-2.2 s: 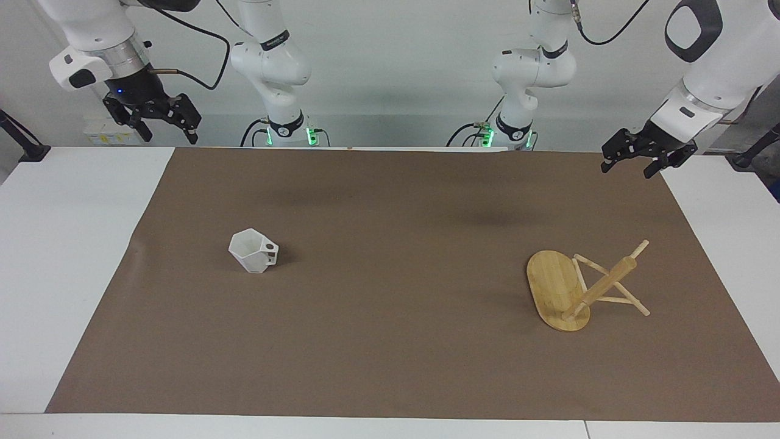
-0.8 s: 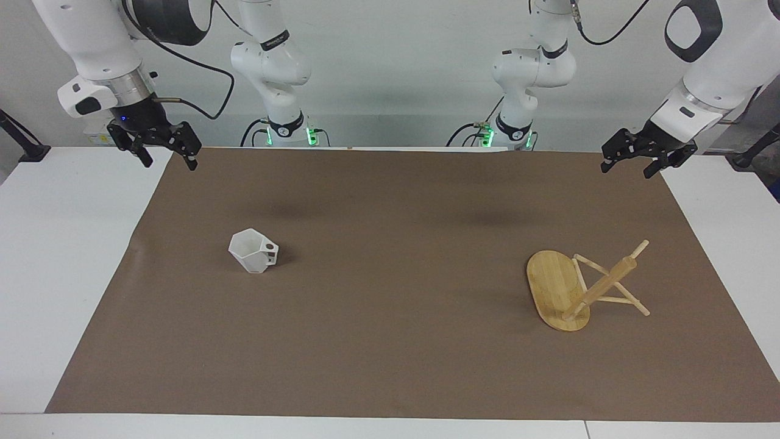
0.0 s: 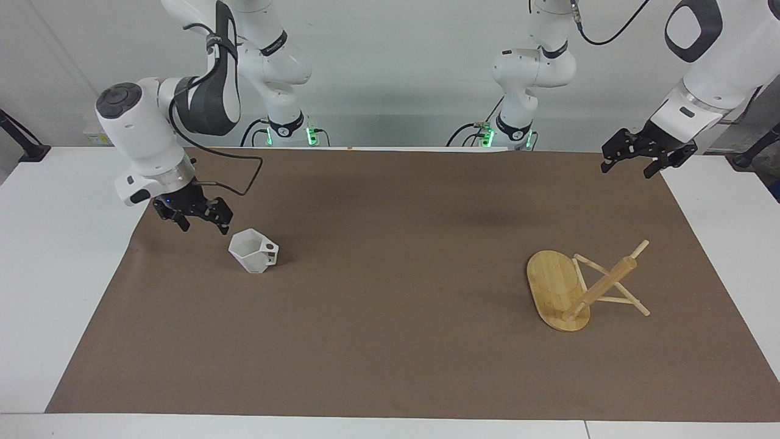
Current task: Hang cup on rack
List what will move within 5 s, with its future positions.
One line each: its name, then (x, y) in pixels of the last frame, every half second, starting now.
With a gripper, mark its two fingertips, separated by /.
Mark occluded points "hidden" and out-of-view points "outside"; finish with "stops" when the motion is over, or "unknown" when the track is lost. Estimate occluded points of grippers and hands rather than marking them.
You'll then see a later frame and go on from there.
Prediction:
white hexagonal cup: (253, 250) (253, 250) (253, 250) (253, 250) (253, 250) (251, 250) (246, 252) (244, 256) (258, 251) (305, 230) (371, 200)
robot's left gripper: (607, 168)/(648, 173) (607, 168)/(648, 173) (607, 168)/(648, 173) (607, 168)/(648, 173) (607, 168)/(648, 173) (607, 168)/(648, 173) (607, 168)/(648, 173) (607, 168)/(648, 173) (598, 168)/(639, 174) (566, 183)/(609, 193) (527, 186)/(568, 206)
robot's right gripper: (187, 228)/(223, 231) (208, 246)/(243, 248) (212, 243)/(246, 245) (205, 240)/(238, 243) (209, 240)/(242, 243) (222, 244)/(235, 245) (229, 245)/(230, 245) (223, 248)/(224, 248) (232, 244)/(233, 243) (280, 227)/(281, 226) (341, 201)/(342, 200)

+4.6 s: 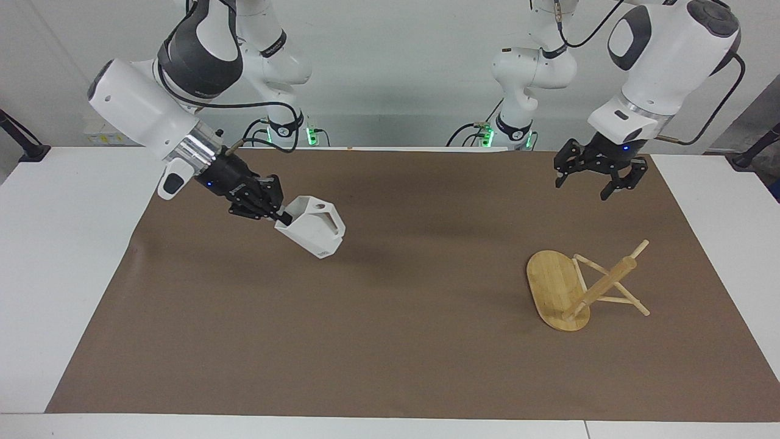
white hexagonal cup: (312, 227) (379, 197) (440, 169) (466, 156) (464, 156) (462, 159) (460, 161) (460, 163) (461, 164) (473, 172) (492, 184)
robot's left gripper: (562, 184)/(604, 195) (523, 185)/(563, 206) (484, 172)/(519, 198) (483, 167)/(513, 195) (490, 166)/(507, 197) (480, 164)/(495, 194) (468, 162)/(482, 191) (469, 169)/(479, 191) (471, 169)/(481, 190) (486, 177)/(498, 198) (499, 176)/(518, 197)
robot's right gripper: (287, 224)/(288, 223) (347, 198)/(348, 197) (420, 174)/(421, 173) (441, 163)/(442, 162) (440, 164)/(441, 163) (436, 166)/(437, 165) (433, 169)/(435, 168) (433, 171)/(434, 170) (435, 170)/(436, 169) (424, 177)/(443, 159) (326, 223)/(362, 208)

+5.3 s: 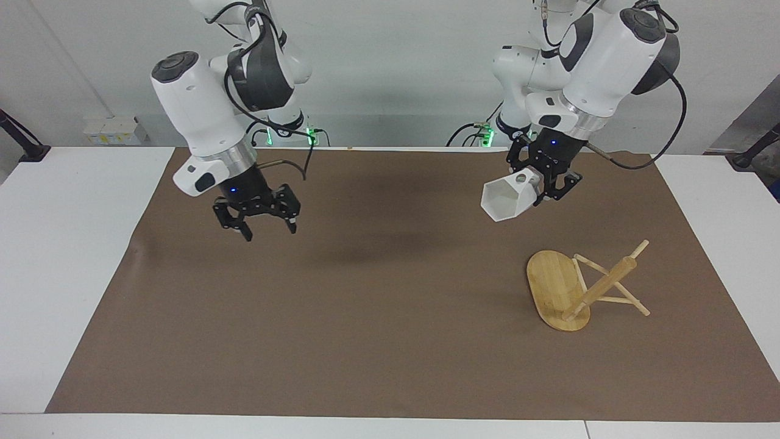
white hexagonal cup: (511, 195) (517, 231) (539, 251) (550, 261) (556, 268) (564, 272) (565, 272) (566, 273) (571, 279) (580, 284) (580, 285)
robot's left gripper: (512, 183)/(536, 202) (511, 211)/(537, 225) (525, 229)/(553, 240) (533, 240)/(561, 250) (533, 248)/(560, 257) (541, 251)/(567, 258) (540, 251)/(566, 257) (542, 251)/(568, 257) (544, 249)/(577, 258) (547, 246)/(585, 256) (555, 219)/(595, 232)
robot's right gripper: (248, 238)/(289, 232) (159, 218)/(202, 222) (134, 175)/(180, 181) (136, 165)/(182, 171) (146, 166)/(191, 173) stops

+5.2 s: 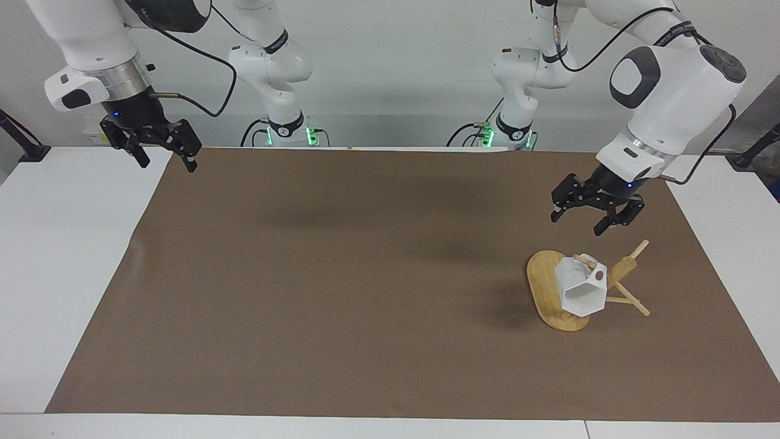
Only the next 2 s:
robot's left gripper: (556, 219)/(596, 231) (562, 220)/(602, 232) (593, 212)/(637, 220) (609, 165)/(658, 172) (607, 146)/(655, 153)

